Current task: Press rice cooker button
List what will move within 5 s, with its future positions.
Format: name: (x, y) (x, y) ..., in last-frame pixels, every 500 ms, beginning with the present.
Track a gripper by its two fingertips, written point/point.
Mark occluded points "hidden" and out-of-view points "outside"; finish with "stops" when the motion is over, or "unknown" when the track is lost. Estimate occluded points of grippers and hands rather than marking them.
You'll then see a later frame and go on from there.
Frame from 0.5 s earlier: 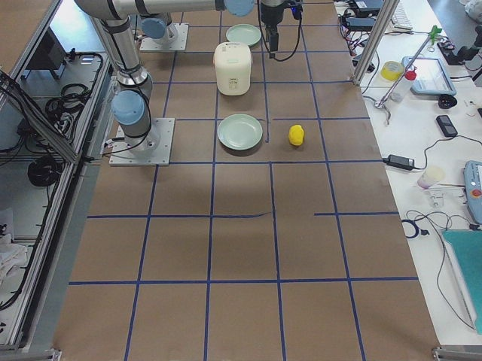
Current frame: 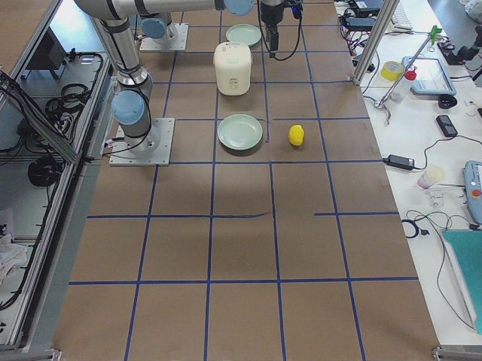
black robot gripper: (272, 58)/(272, 56) (272, 58)/(272, 56) (271, 58)/(271, 56) (271, 58)/(271, 56) (264, 54)/(264, 53) (257, 51)/(257, 50) (250, 54)/(250, 53) (243, 57)/(243, 56) (237, 60)/(237, 59) (235, 62)/(235, 60) (244, 59)/(244, 58)

